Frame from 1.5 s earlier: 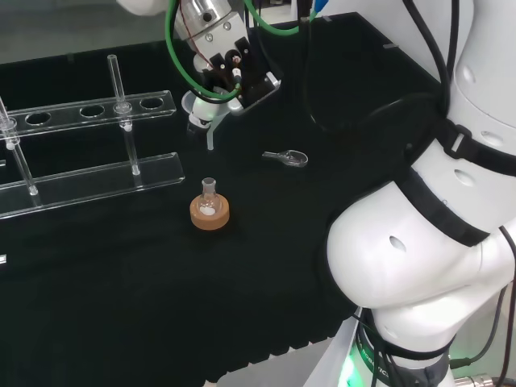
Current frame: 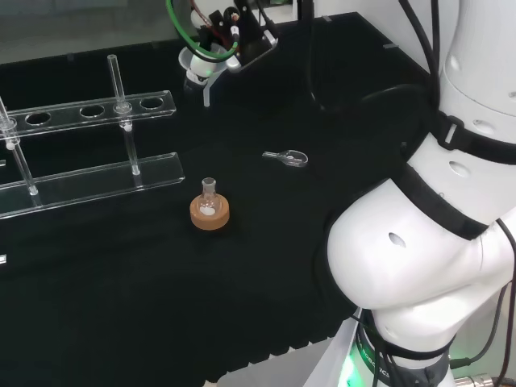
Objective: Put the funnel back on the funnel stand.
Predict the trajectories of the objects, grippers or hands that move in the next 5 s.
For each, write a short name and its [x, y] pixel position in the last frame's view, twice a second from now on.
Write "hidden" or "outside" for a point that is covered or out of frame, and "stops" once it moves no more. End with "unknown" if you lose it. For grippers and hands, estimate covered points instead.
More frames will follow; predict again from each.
translucent plastic funnel: [203, 70] [204, 62] [204, 59] [185, 52] [163, 51] [151, 57] [147, 62] [147, 66] [147, 71] [146, 78] [145, 86]
robot's hand: [214, 71] [215, 62] [215, 59] [196, 52] [174, 51] [159, 57] [157, 62] [156, 67] [156, 69] [154, 80] [155, 86]

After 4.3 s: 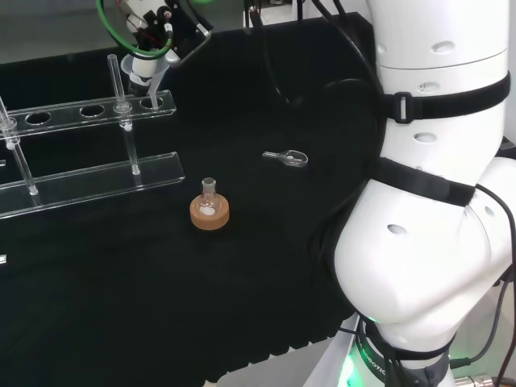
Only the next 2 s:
translucent plastic funnel: [147, 73] [146, 84] [144, 89] [147, 93] [149, 98]
robot's hand: [156, 74] [155, 84] [154, 89] [155, 86] [144, 82]

